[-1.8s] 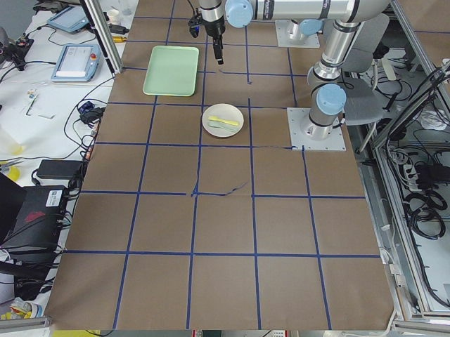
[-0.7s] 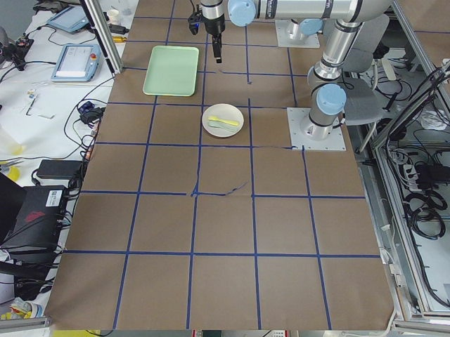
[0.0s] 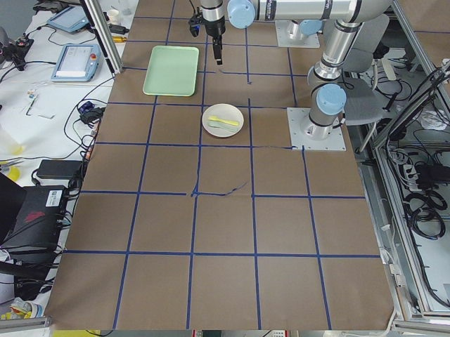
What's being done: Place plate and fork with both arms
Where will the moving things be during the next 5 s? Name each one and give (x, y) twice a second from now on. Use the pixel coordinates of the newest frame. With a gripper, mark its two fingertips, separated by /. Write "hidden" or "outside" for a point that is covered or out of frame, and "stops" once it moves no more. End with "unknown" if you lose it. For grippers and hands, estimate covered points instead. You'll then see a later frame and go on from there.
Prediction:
robot's left gripper: (220, 65)/(220, 51) (220, 64)/(220, 50) (220, 66)/(220, 52) (219, 66)/(218, 52) (219, 67)/(218, 53) (218, 69)/(218, 55) (218, 69)/(218, 55) (219, 70)/(219, 57) (212, 91)/(212, 76) (211, 114)/(210, 98) (217, 128)/(215, 112)
robot's right gripper: (209, 3)/outside (210, 4)/outside (209, 4)/outside (209, 5)/outside (209, 6)/outside (209, 7)/outside (208, 8)/outside (209, 9)/outside (210, 11)/(210, 1) stops

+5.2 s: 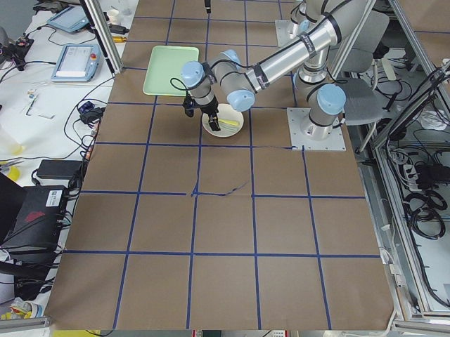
white round plate: (223, 120) (223, 120) (223, 120) (222, 120) (221, 120) (220, 121) (215, 116) (211, 106) (204, 95) (189, 82) (174, 69)
yellow plastic fork: (224, 121) hidden hidden hidden hidden hidden (217, 119) (213, 111) (211, 105) hidden hidden
robot's left gripper: (219, 131)/(217, 114) (219, 137)/(219, 121) (222, 141)/(224, 128) (223, 142)/(224, 130) (223, 139)/(224, 136) (217, 138)/(217, 137) (212, 133)/(212, 132) (208, 122)/(208, 121) (200, 110)/(200, 109) (183, 90)/(183, 89) (173, 80)/(172, 79)

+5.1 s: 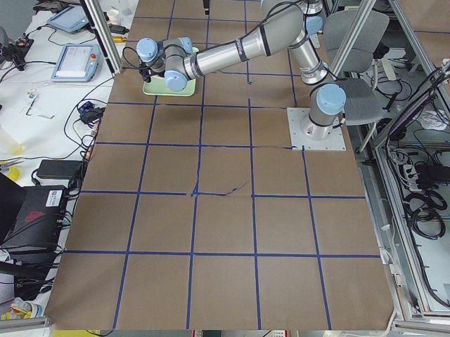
robot's left gripper: (171, 80)/(171, 79) (170, 79)/(170, 78) (174, 78)/(174, 78) (177, 79)/(177, 78) (178, 80)/(176, 75) (175, 90)/(172, 76) (178, 100)/(176, 85) (185, 100)/(183, 86) (188, 102)/(186, 88) stops
robot's right gripper: (206, 15)/(206, 5) (206, 15)/(206, 5) (206, 15)/(206, 5) (206, 15)/(206, 5) (205, 14)/(205, 5) (190, 21)/(190, 12) (175, 36)/(174, 27) (172, 50)/(171, 44) (170, 58)/(170, 53) (171, 64)/(171, 60) (173, 67)/(172, 63)

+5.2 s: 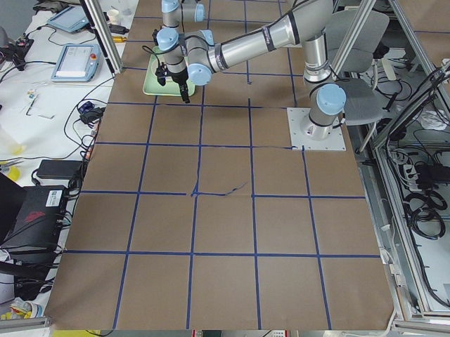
yellow plastic fork: hidden hidden hidden hidden hidden (167, 46) hidden hidden hidden hidden (173, 55)
robot's left gripper: (188, 103)/(186, 89) (186, 105)/(183, 90) (185, 105)/(183, 91) (186, 106)/(184, 92) (185, 106)/(183, 91) (185, 105)/(183, 91) (188, 106)/(185, 91) (183, 101)/(180, 86) (176, 90)/(174, 75) (192, 88)/(190, 75) (204, 72)/(203, 60)
robot's right gripper: (174, 68)/(173, 64) (174, 69)/(173, 64) (174, 67)/(174, 65) (172, 64)/(172, 62) (170, 53)/(170, 51) (173, 47)/(173, 45) (175, 50)/(176, 48) (176, 53)/(177, 49) (180, 41)/(181, 31) (199, 16)/(198, 5) (206, 4)/outside

